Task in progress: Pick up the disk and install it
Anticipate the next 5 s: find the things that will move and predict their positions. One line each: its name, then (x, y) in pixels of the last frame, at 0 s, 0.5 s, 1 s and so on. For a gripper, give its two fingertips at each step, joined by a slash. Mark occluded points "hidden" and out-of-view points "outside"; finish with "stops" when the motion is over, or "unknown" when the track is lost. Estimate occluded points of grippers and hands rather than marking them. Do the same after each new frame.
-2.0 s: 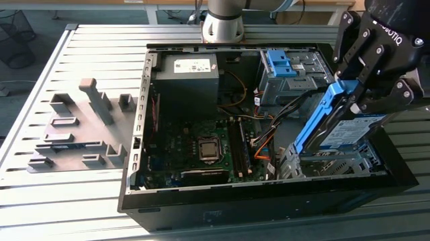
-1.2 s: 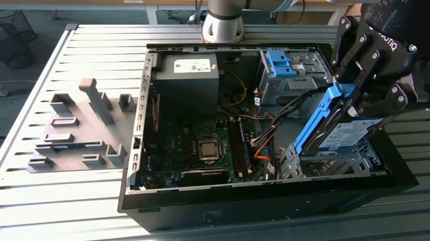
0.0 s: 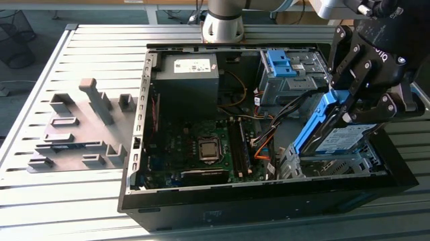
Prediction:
hard disk in blue caddy: (337, 127) (337, 127) (329, 140) (316, 161) stops
gripper: (331, 107)/(338, 122) (331, 107)/(338, 122) (330, 105)/(339, 124) (329, 103)/(340, 126) (327, 107)/(337, 130) (326, 117)/(331, 128) (325, 125)/(326, 127) (323, 129)/(323, 129) (322, 131)/(322, 132) stops

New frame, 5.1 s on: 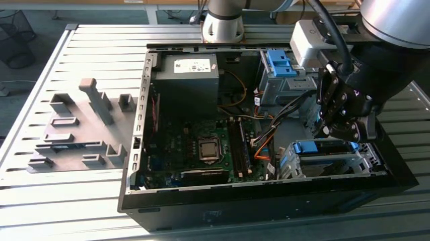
gripper: (321, 132)/(321, 132) (322, 132)/(322, 132) (330, 132)/(330, 132) (332, 131)/(332, 131) (339, 130)/(339, 130) (349, 129)/(349, 130) (355, 129)/(355, 129) (357, 128)/(358, 128) (357, 127)/(357, 127) (354, 125)/(354, 126) (352, 124)/(354, 127)

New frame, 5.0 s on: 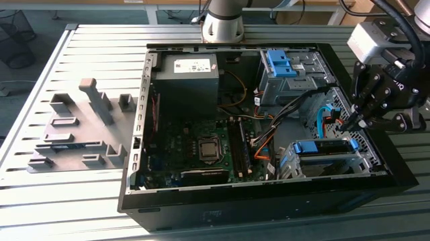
gripper: (352, 124)/(354, 127) (351, 122)/(355, 129) (350, 120)/(356, 130) (348, 116)/(357, 133) (346, 115)/(356, 132) (344, 117)/(354, 133) (343, 118)/(352, 133) (343, 120)/(350, 132) (344, 122)/(349, 130) (345, 124)/(348, 128) (343, 125)/(345, 128)

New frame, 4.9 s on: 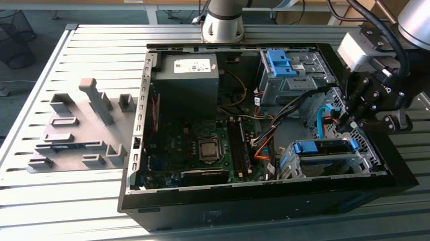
power connector with red wires: (339, 127) (337, 128) (336, 129) (335, 129) (335, 130) (335, 131) (334, 132) stops
gripper: (344, 124)/(345, 127) (340, 126)/(342, 129) (340, 128)/(342, 131) (340, 128)/(341, 131) (341, 129)/(342, 132) (340, 131)/(341, 134) (339, 133)/(340, 136) stops

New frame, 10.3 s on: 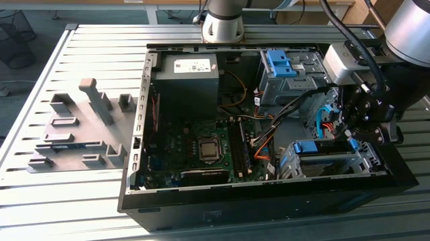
gripper: (341, 134)/(342, 134) (341, 134)/(342, 134) (341, 134)/(341, 135) (338, 135)/(338, 135) (333, 134)/(334, 135) (337, 129)/(337, 130) (341, 124)/(341, 125) (341, 124)/(341, 124) (341, 124)/(341, 124) (341, 122)/(341, 123) (340, 118)/(340, 118)

